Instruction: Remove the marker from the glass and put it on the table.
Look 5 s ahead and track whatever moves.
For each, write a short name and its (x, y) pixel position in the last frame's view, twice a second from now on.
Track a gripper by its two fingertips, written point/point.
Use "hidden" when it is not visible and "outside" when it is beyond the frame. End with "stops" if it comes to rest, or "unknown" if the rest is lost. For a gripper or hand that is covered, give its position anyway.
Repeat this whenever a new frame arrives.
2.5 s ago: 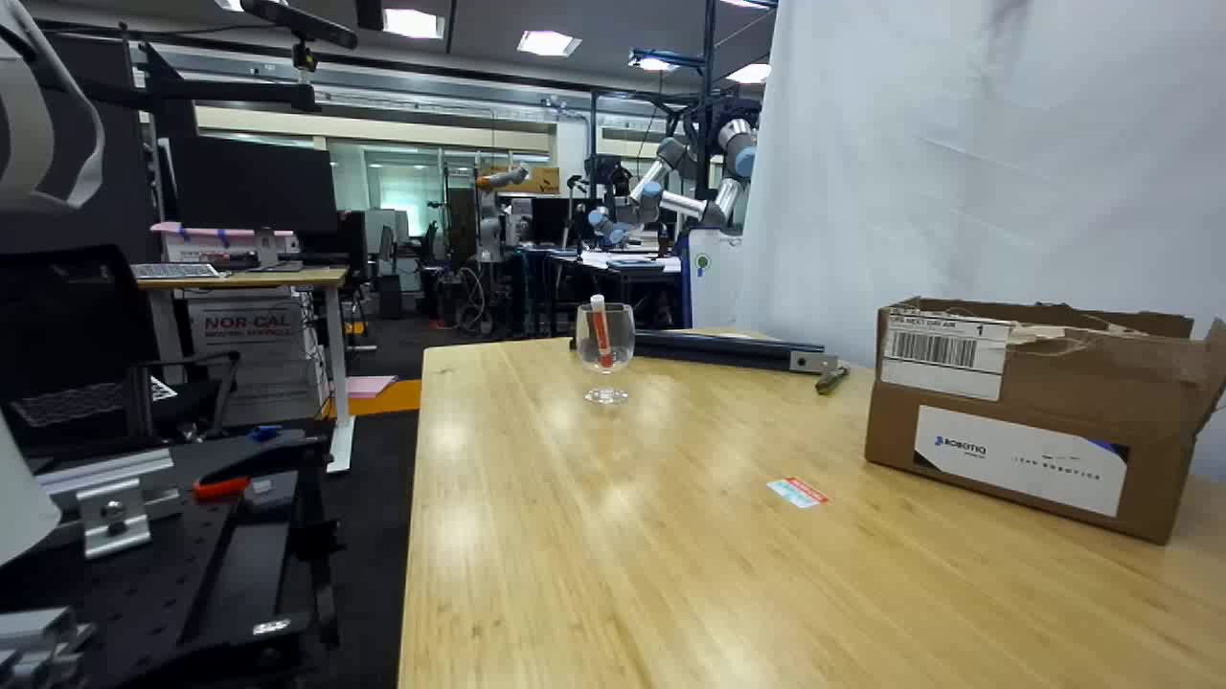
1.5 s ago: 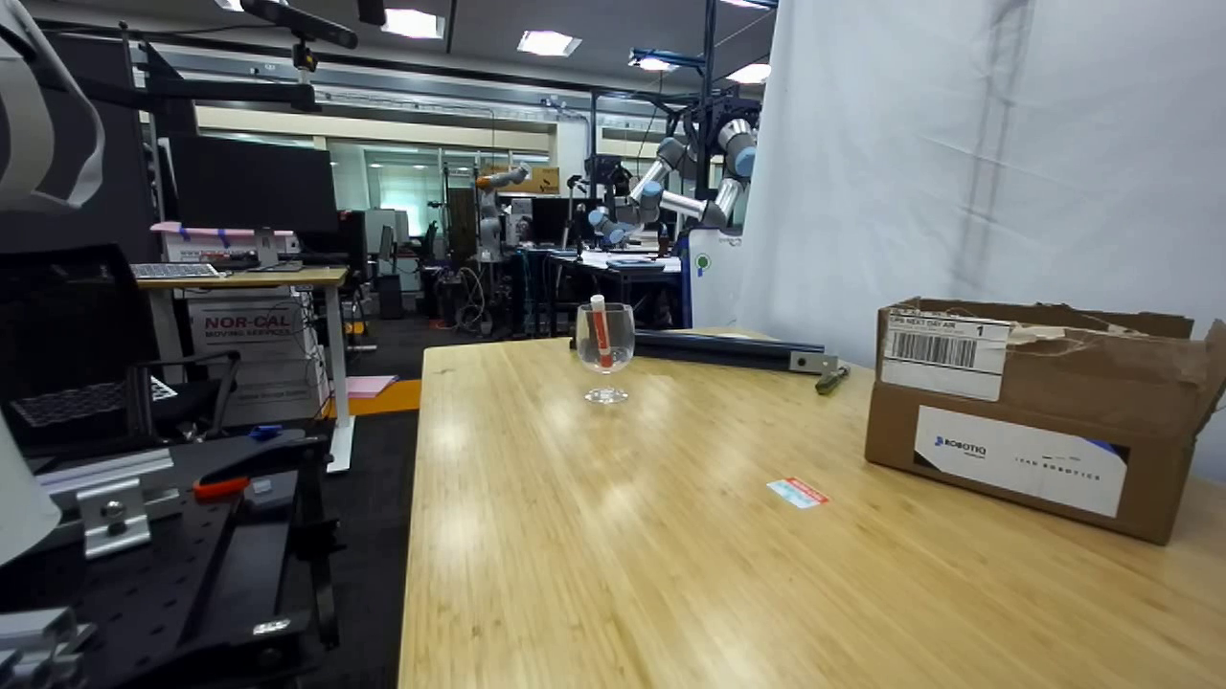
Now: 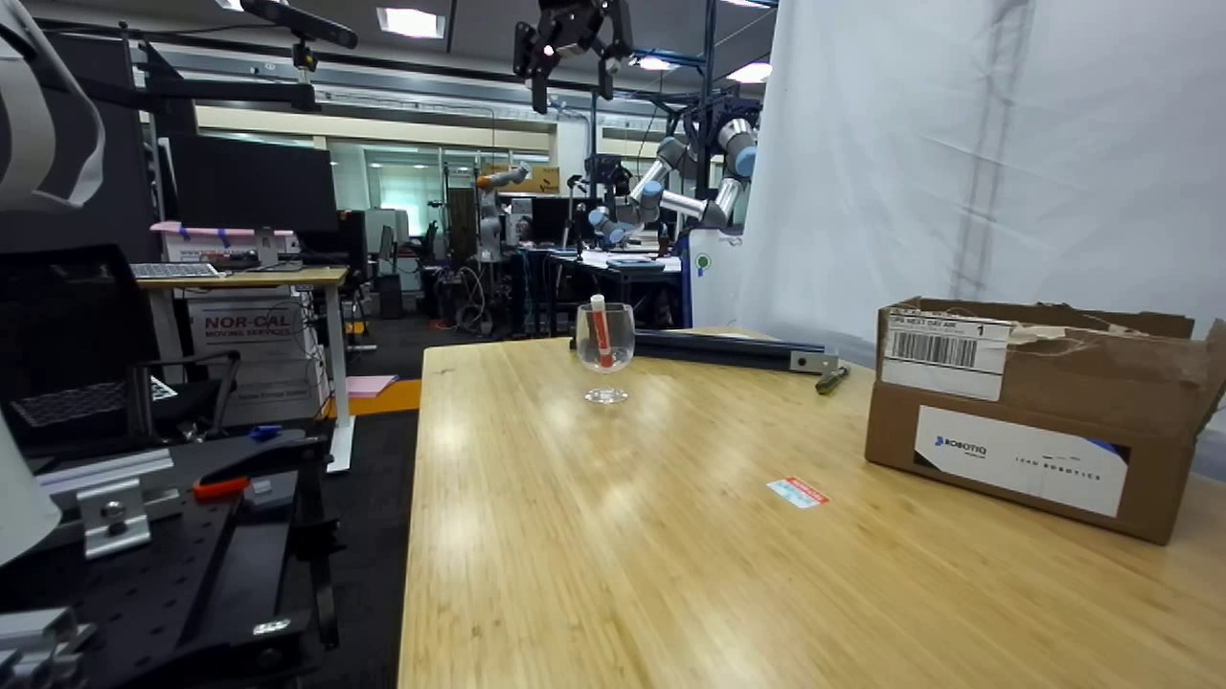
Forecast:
gripper: (605, 96)/(544, 110) (615, 138)/(552, 146) (611, 178)/(548, 181) (619, 188)/(556, 193) (619, 190)/(556, 195) (619, 190)/(556, 195) (619, 190)/(556, 195) (619, 190)/(556, 195) (619, 197)/(556, 202) (620, 230)/(560, 231) (632, 256)/(574, 256)

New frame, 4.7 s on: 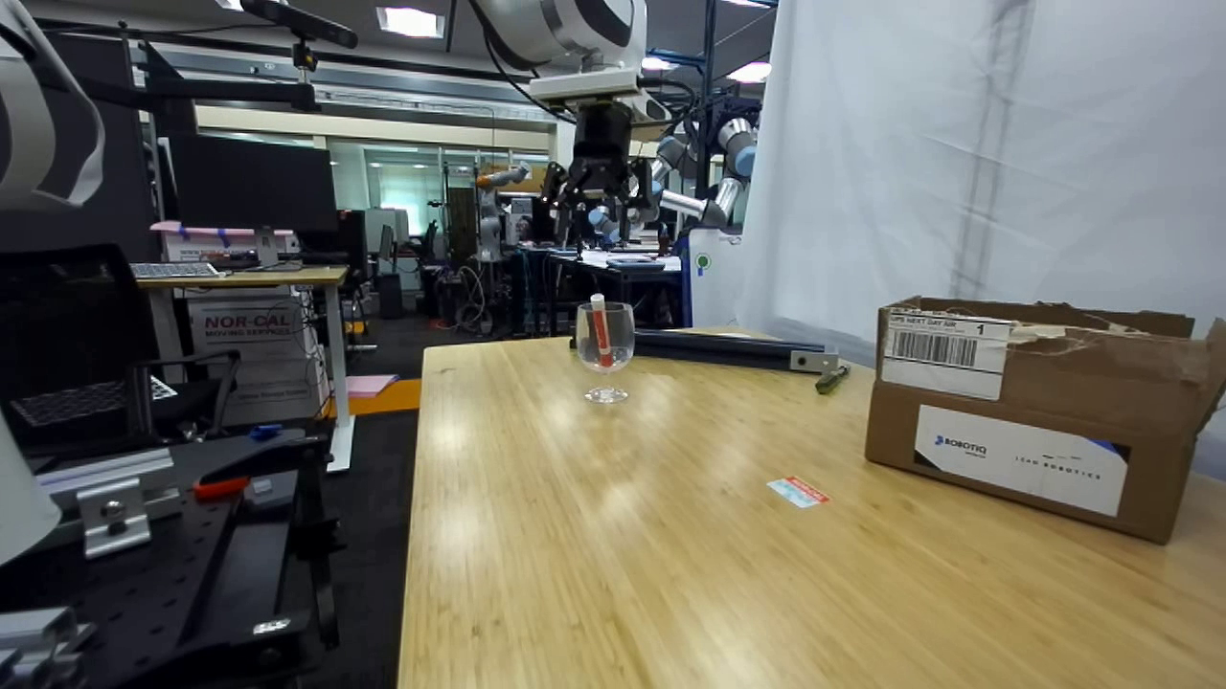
gripper: (623, 239)/(563, 239) (638, 264)/(580, 263) (649, 277)/(592, 275) (651, 282)/(601, 280) (649, 295)/(610, 292) (645, 307)/(605, 303) (632, 301)/(589, 297) (628, 300)/(598, 297) (629, 304)/(593, 300) (617, 310)/(595, 307) (610, 308)/(597, 307)

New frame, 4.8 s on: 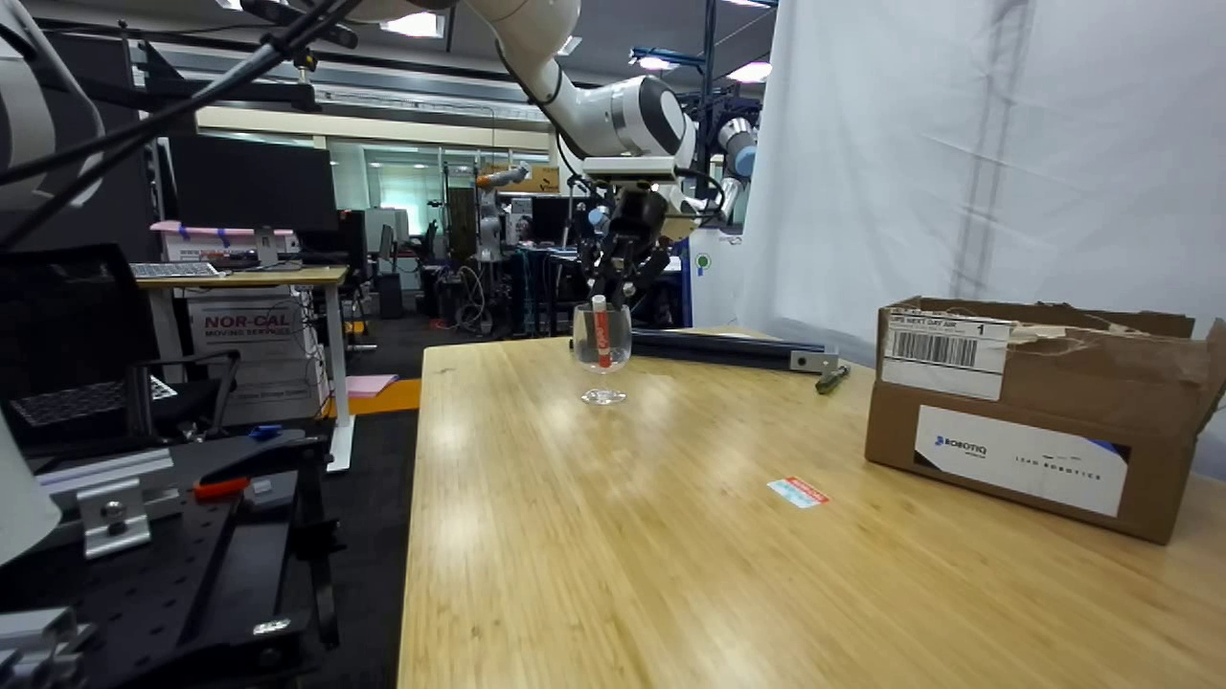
red marker with white end: (601, 331) (607, 331) (605, 311) (603, 290) (601, 267) (610, 233) (662, 232) (706, 260) (701, 276) (696, 293) (688, 307)
gripper: (616, 309)/(593, 306) (608, 308)/(596, 307) (604, 290)/(592, 289) (598, 270)/(586, 270) (600, 242)/(588, 242) (602, 202)/(589, 203) (661, 206)/(648, 208) (706, 250)/(693, 250) (702, 269)/(690, 268) (685, 287)/(673, 286) (675, 301)/(663, 298)

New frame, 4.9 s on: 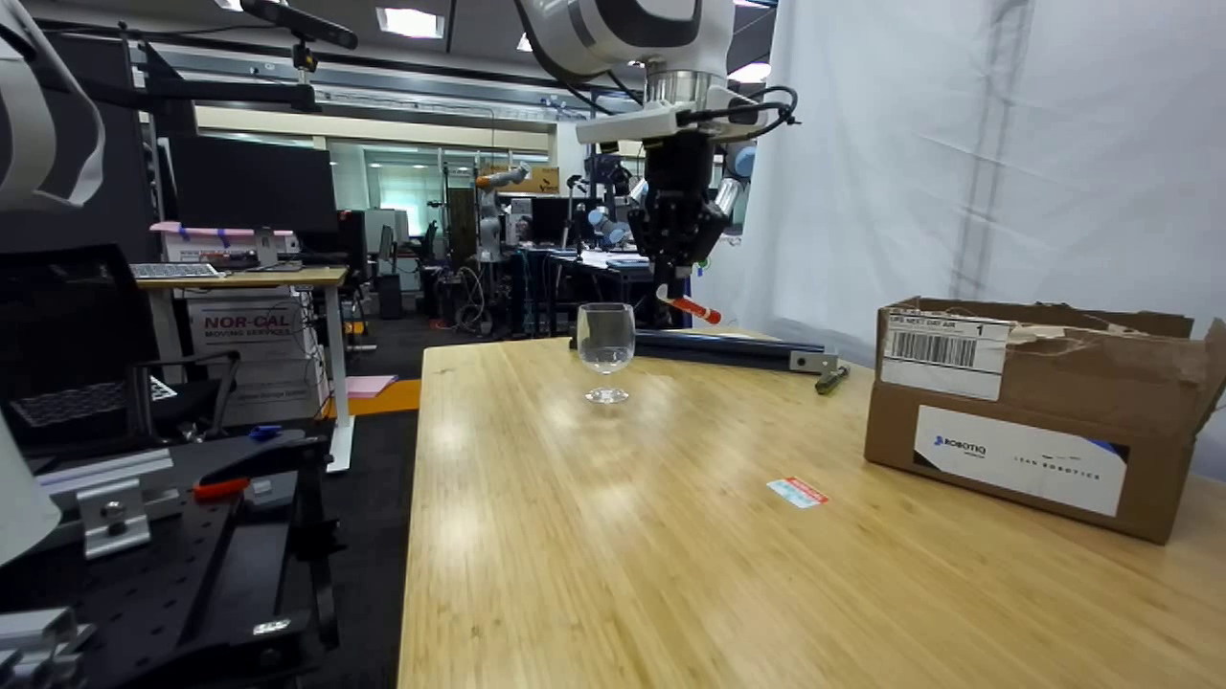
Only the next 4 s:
red marker with white end: (688, 304) (691, 328) (688, 360) (697, 379) (704, 391) (703, 409) stops
gripper: (676, 297)/(663, 295) (678, 325)/(665, 321) (675, 359)/(662, 354) (683, 382)/(670, 377) (693, 391)/(681, 386) (695, 399)/(682, 393) (708, 401)/(671, 385) (722, 393)/(667, 370) (725, 386)/(670, 364)

